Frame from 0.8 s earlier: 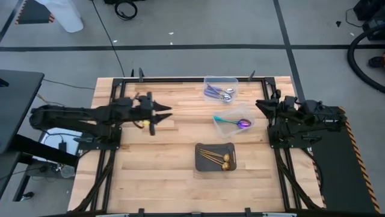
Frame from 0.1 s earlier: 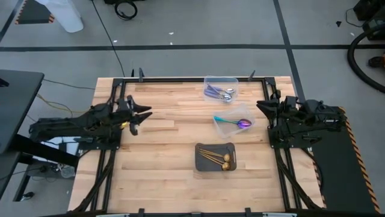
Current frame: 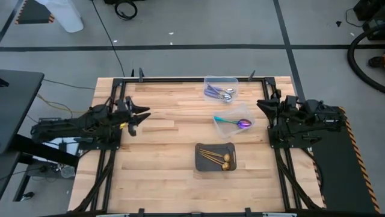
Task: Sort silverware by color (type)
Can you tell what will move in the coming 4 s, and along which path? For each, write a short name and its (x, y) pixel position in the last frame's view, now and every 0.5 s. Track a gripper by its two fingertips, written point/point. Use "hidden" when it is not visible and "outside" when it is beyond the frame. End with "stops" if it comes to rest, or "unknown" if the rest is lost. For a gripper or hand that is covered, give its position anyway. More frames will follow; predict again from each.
robot's left gripper: (150, 109)/(151, 113) (150, 114)/(151, 119) (150, 120)/(150, 125) stops
robot's right gripper: (256, 104)/(256, 101) (257, 103)/(257, 101) (251, 107)/(251, 105) (244, 113)/(245, 111) stops

